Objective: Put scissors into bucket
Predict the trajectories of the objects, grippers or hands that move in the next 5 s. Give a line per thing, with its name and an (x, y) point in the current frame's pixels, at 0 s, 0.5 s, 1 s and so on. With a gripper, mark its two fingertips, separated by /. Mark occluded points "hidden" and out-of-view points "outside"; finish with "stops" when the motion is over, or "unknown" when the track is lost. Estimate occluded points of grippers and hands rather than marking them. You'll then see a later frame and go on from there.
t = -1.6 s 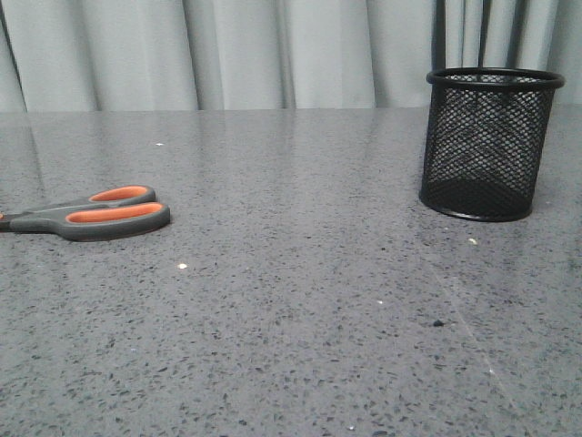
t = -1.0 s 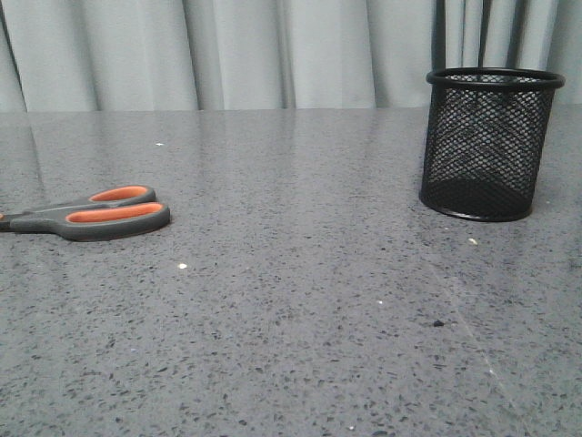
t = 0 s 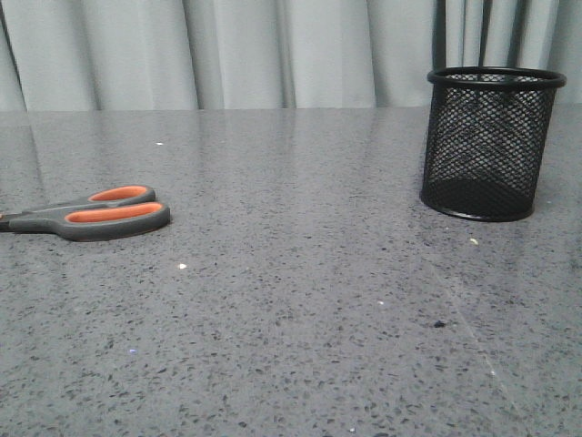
grey and orange scissors: (73, 217) (73, 217) (73, 217) (73, 217) (73, 217) (73, 217) (75, 215) (79, 211) (79, 211) (82, 211) (77, 141)
robot's left gripper: outside outside outside (27, 140)/(10, 165) (24, 160)/outside (36, 198)/(7, 219) (56, 196)/(34, 218) (61, 193)/(35, 225) (48, 204)/(30, 227) (46, 211)/(34, 226) (46, 187)/(36, 200)

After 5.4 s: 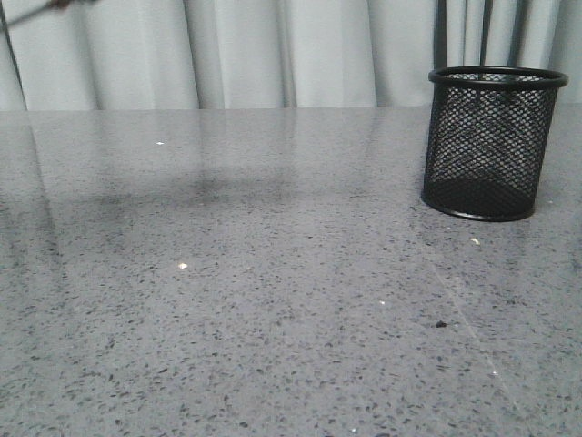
grey and orange scissors: (56, 4) hidden hidden hidden (446, 4) (526, 22) (525, 59) (537, 76) (532, 75) stops

